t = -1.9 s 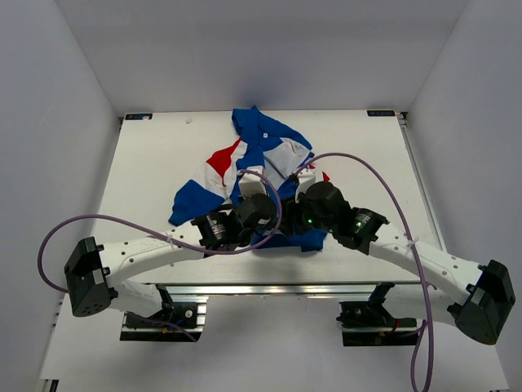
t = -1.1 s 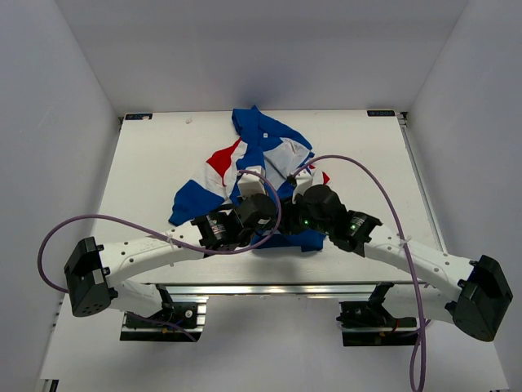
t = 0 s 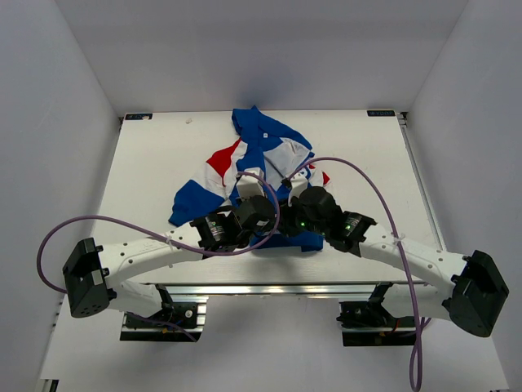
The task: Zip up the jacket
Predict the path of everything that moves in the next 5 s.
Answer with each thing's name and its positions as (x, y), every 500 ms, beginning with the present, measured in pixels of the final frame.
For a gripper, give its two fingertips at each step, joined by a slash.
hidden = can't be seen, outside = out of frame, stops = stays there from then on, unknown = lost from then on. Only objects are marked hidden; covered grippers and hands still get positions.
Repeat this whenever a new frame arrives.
robot's right gripper: (273, 223)/(274, 222) (275, 223)/(276, 223) (276, 224)/(278, 223) (276, 225)/(277, 224) (278, 225)/(278, 225) (278, 227)/(278, 227) (280, 230)/(281, 228) (276, 228)/(280, 224) (283, 231)/(288, 225) (275, 229)/(282, 222) (276, 220)/(278, 219)

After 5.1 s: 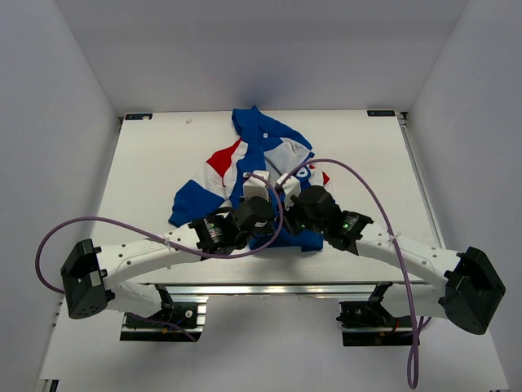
robot's left gripper: (273, 213)/(273, 213) (272, 214)/(272, 214) (270, 214)/(270, 214) (260, 215)/(275, 217) (262, 223)/(276, 222) (246, 229)/(272, 222) (243, 219)/(268, 233) (241, 200)/(264, 216) (263, 201)/(282, 222) (262, 205)/(277, 222) (273, 211)/(277, 216)
robot's right gripper: (277, 220)/(278, 219) (278, 217)/(278, 217) (277, 212)/(277, 212) (273, 223)/(273, 223) (270, 229)/(270, 229) (271, 228)/(271, 228) (281, 219)/(281, 219) stops

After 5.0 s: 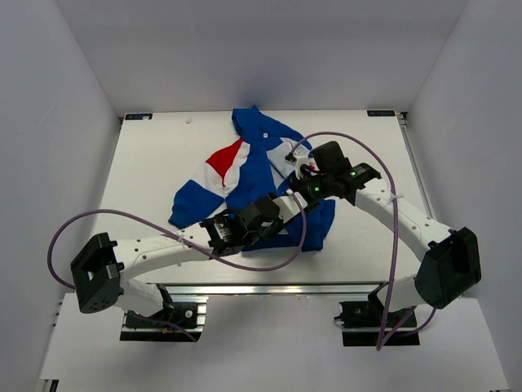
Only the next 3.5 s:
robot's left gripper: (270, 207)/(279, 219) (274, 213)/(274, 213) (273, 210)/(273, 210) (268, 218)/(268, 218) (267, 237)/(267, 237) (246, 265)/(267, 280) (183, 190)/(209, 179) unknown
robot's right gripper: (281, 216)/(281, 216) (282, 214)/(282, 214) (281, 192)/(281, 192) (281, 152)/(281, 152) (287, 133)/(287, 133) (282, 132)/(302, 125) (354, 131)/(376, 139) unknown

